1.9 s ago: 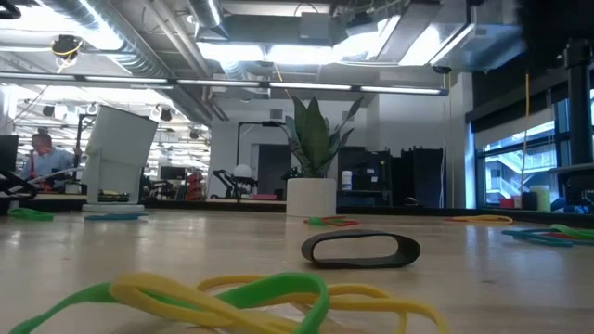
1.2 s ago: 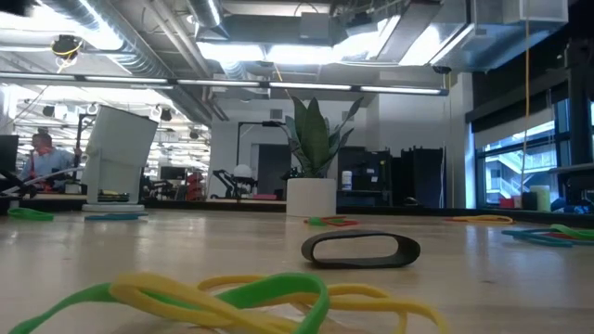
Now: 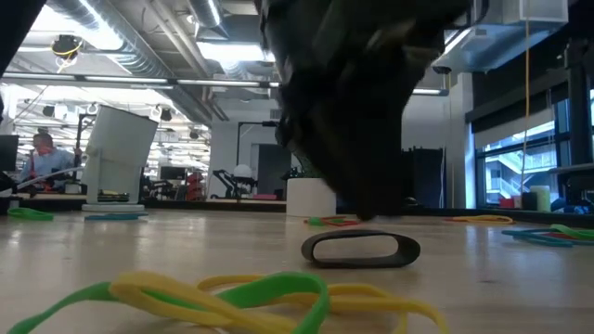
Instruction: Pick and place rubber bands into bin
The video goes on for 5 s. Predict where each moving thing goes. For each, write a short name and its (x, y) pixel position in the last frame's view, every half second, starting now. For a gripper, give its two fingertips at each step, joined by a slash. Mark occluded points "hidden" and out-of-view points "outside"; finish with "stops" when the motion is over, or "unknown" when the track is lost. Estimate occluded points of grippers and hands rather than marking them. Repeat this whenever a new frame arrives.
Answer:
robot's left gripper: (367, 219)/(389, 220) (323, 265)/(325, 266) (185, 41)/(185, 40) outside outside outside outside outside (217, 25)/(218, 18) (241, 42)/(242, 35) (243, 44)/(245, 37)
robot's right gripper: outside outside outside outside (586, 104)/(586, 104) (557, 120)/(557, 120) (549, 123)/(549, 123) (553, 151)/(553, 151) (569, 174)/(560, 175) (570, 223)/(556, 222) (574, 241)/(573, 240)

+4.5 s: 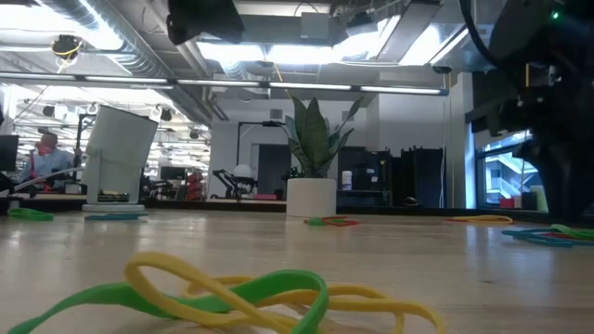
green rubber band: (574, 232) (574, 230) (536, 184) (537, 187) (548, 206) (558, 228) (557, 230) (555, 231) (552, 231) (551, 228) (549, 227)
red rubber band: (562, 235) (562, 235) (548, 212) (547, 213) (551, 221) (546, 228) (546, 229) (546, 230) (546, 230) (543, 220) (512, 160)
robot's left gripper: (241, 42)/(242, 35) (243, 44)/(245, 37) (253, 34)/(255, 27) (255, 31)/(257, 24) (255, 32)/(257, 24) (255, 32)/(258, 25) (256, 34)/(259, 27) (257, 35)/(260, 28) (258, 36)/(261, 29) (262, 31)/(265, 24) (274, 22)/(277, 15)
robot's right gripper: (570, 223)/(556, 222) (574, 241)/(573, 240) (527, 157)/(526, 158) (530, 157)/(529, 157) (539, 179)/(538, 180) (585, 228)/(577, 229) (541, 226)/(535, 225) (511, 219)/(504, 218) (518, 248)/(514, 246) (522, 214)/(521, 214) (489, 127)/(489, 127)

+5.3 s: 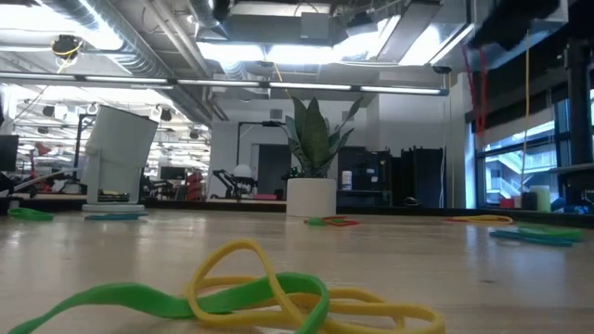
red rubber band: (476, 91) (467, 54) (459, 42) (452, 47) (447, 32) hidden hidden hidden hidden hidden hidden
robot's left gripper: outside outside (446, 19)/outside (467, 19)/(468, 18) (424, 25)/(424, 25) outside outside outside outside (97, 44)/(96, 40) (215, 65)/(215, 65)
robot's right gripper: (471, 48)/(471, 48) outside outside outside outside/(444, 15) (451, 6)/(449, 24) (431, 27)/(432, 43) (416, 28)/(417, 44) (419, 33)/(420, 48) (572, 77)/(572, 78) outside

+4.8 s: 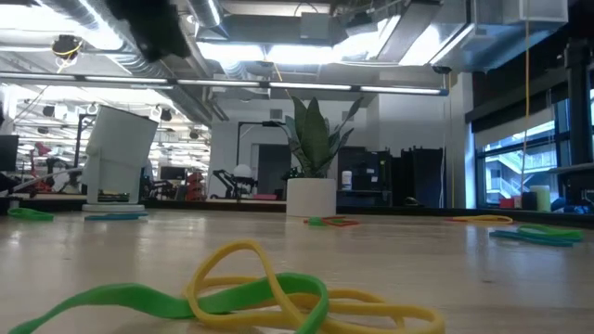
robot's left gripper: (188, 55)/(188, 55) (233, 76)/(233, 76) (245, 93)/(245, 93) (245, 92)/(245, 92) (248, 90)/(248, 90) (301, 28)/(301, 22) outside outside outside outside outside

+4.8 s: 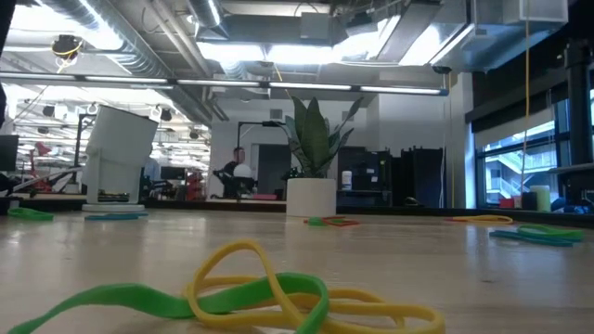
green rubber band: (31, 214) (31, 214) (31, 214) (31, 214) (31, 214) (31, 214) (31, 214) (28, 215) (37, 209) (48, 158) hidden
robot's left gripper: outside outside outside outside outside (35, 123)/(20, 120) (52, 183)/(31, 183) (18, 214)/outside outside (40, 125)/(40, 125) outside
robot's right gripper: outside outside/(433, 9) (424, 30)/(418, 49) (408, 38)/(405, 58) (393, 59)/(399, 78) (447, 92)/(448, 96) (422, 73)/(423, 74) (418, 74)/(419, 76) (419, 74)/(419, 76) (456, 88)/(456, 90) (500, 126)/(499, 127)

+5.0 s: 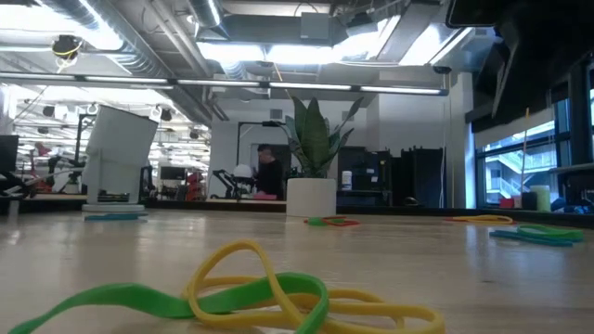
yellow rubber band: (483, 219) (483, 219) (483, 219) (483, 219) (483, 219) (483, 219) (483, 219) (483, 218) (483, 212) (483, 197) (414, 72)
robot's left gripper: outside outside outside (127, 82)/(127, 81) (275, 104)/(275, 104) (264, 103)/(264, 103) (250, 37)/(250, 37) (253, 26)/(253, 26) (254, 22)/(254, 22) (255, 22)/(255, 21) (272, 4)/outside
robot's right gripper: (500, 126)/(499, 127) (510, 128)/(508, 129) (525, 126)/(524, 127) (496, 105)/(495, 107) (446, 108)/(446, 108) (466, 135)/(467, 134) (459, 180)/(467, 178) (469, 220)/(481, 216) (474, 225)/(474, 225) (486, 180)/(486, 180) (423, 69)/(423, 69)

